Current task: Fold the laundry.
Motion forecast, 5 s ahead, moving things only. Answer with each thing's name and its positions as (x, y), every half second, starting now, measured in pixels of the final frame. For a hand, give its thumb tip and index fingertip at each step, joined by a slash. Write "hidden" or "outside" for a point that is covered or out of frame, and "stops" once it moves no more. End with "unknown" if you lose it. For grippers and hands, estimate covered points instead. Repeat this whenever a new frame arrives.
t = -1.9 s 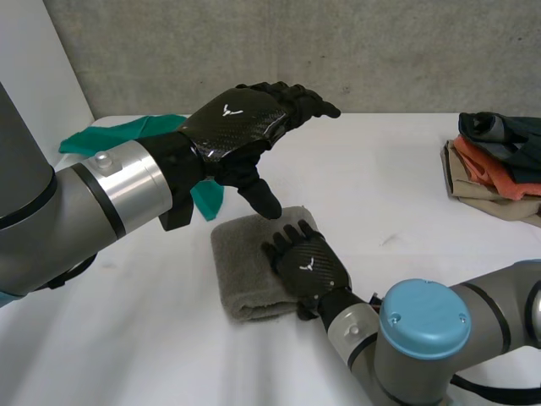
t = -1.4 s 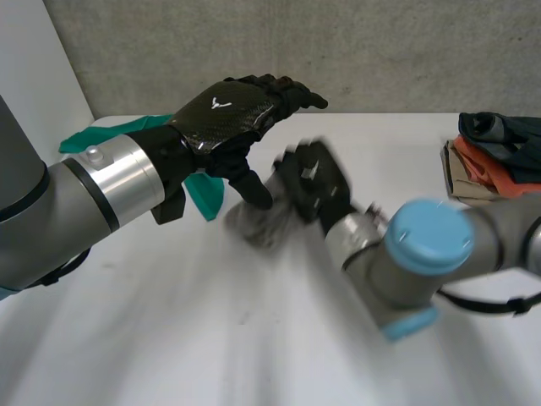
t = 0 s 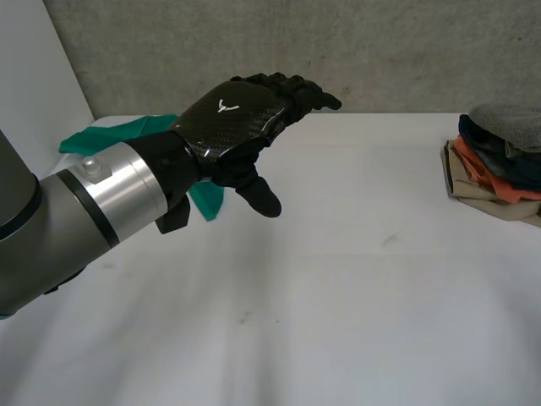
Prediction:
green towel: (156, 151) (156, 151) (156, 151) (156, 151) (156, 151) (156, 151) (156, 151) (156, 151) (156, 151) (156, 150) (181, 169)
left robot hand: (276, 213)/(340, 106) (199, 158)/(231, 72) (193, 187)/(217, 135) (198, 205)/(224, 163) (200, 215)/(227, 177) (194, 201)/(222, 161) (189, 188)/(217, 145) (193, 195)/(221, 151) (203, 217)/(231, 173) (205, 206)/(228, 167) (243, 206)/(265, 165)
right robot hand: outside (413, 213)/(384, 135) (410, 267)/(374, 193) (410, 281)/(373, 208) (411, 282)/(374, 210) (411, 283)/(374, 211) (411, 284)/(374, 213) (410, 285)/(374, 214) (410, 286)/(374, 217) (410, 289)/(374, 220) (421, 285)/(386, 215)

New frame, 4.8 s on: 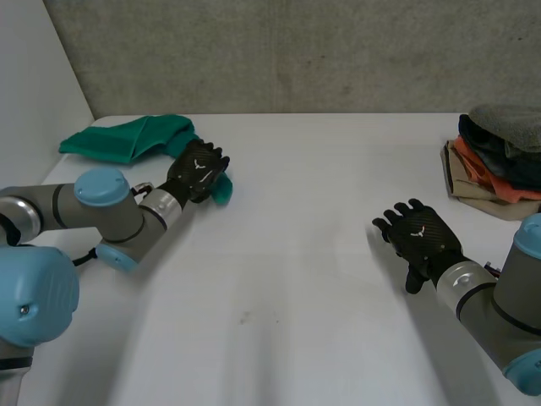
green towel: (156, 149) (218, 198) (280, 247) (292, 257) (294, 248) (298, 224) (295, 218) (288, 233) (294, 237) (324, 180) (323, 137)
left robot hand: (207, 195)/(227, 163) (298, 223)/(321, 167) (388, 251)/(416, 170) (268, 230)/(293, 168) (208, 234)/(225, 194) (207, 202)/(219, 164) (205, 201)/(218, 160) (218, 223)/(234, 180) (214, 245)/(228, 205) (173, 177)/(187, 128) (164, 91)/(177, 43)
right robot hand: (411, 291)/(374, 222) (435, 275)/(406, 204) (459, 259)/(437, 186) (409, 288)/(385, 217) (369, 295)/(346, 238) (399, 212)/(382, 174) (413, 195)/(394, 142) (383, 256)/(363, 200) (386, 220)/(372, 189) (489, 114)/(482, 78) (488, 59)/(479, 21)

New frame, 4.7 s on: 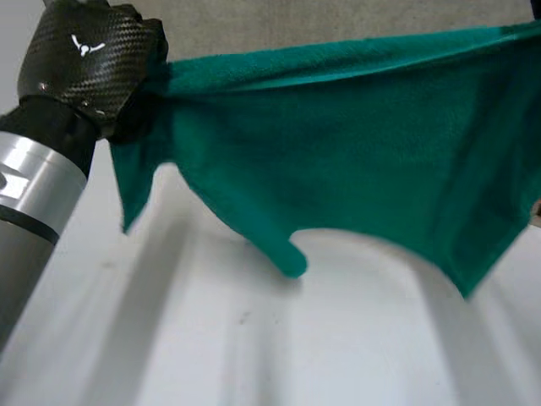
green towel: (340, 140) (311, 135) (301, 129) (294, 173) (296, 151) (304, 83) (308, 67) (305, 128) (302, 190) (306, 233) (325, 246)
left robot hand: (149, 118)/(163, 61) (174, 73)/(187, 30) (174, 154)/(188, 120) (146, 207)/(157, 176) outside outside outside outside outside (181, 179)/(194, 143) (180, 197)/(196, 138)
right robot hand: (539, 55)/(538, 17) (452, 61)/(439, 24) (428, 154)/(411, 120) (427, 216)/(409, 182) outside outside outside outside outside (461, 235)/(441, 195) (478, 250)/(449, 189)

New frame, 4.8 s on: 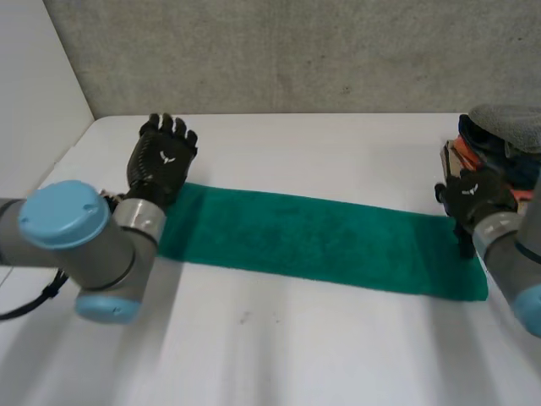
green towel: (314, 242) (341, 251) (367, 261) (328, 258) (311, 259) (316, 269) (300, 271) stops
left robot hand: (178, 192)/(195, 138) (182, 205)/(197, 137) (185, 217)/(199, 137) (187, 222)/(201, 141) (190, 224)/(205, 142) (220, 197)/(233, 104) (261, 246)/(272, 164) (280, 251)/(306, 167) (287, 203)/(333, 98) (295, 214)/(344, 108) (296, 218)/(345, 113)
right robot hand: (467, 255)/(438, 189) (493, 243)/(465, 190) (518, 230)/(493, 192) (438, 272)/(413, 224) (394, 294)/(369, 243) (355, 273)/(317, 213) (323, 282)/(291, 212) (335, 296)/(308, 224) (332, 312)/(296, 234) (327, 318)/(292, 247) (333, 319)/(297, 252)

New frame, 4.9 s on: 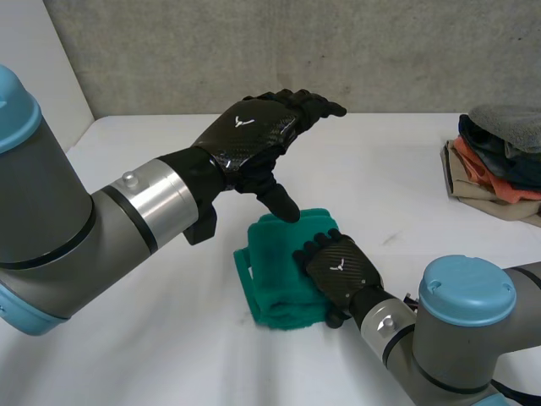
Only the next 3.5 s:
green towel: (297, 270) (301, 258) (306, 246) (310, 233) (309, 233) (313, 216) (387, 119) (485, 10)
left robot hand: (296, 218)/(345, 113) (295, 219)/(343, 114) (295, 220)/(342, 116) (294, 222)/(341, 118) (294, 226)/(341, 125) (294, 228)/(340, 126) (293, 225)/(340, 122) (293, 224)/(340, 121)
right robot hand: (331, 324)/(295, 255) (341, 300)/(307, 240) (352, 275)/(319, 224) (362, 251)/(331, 208) (359, 258)/(324, 213) (354, 231)/(324, 190) (426, 125)/(410, 94) (539, 34)/(532, 8)

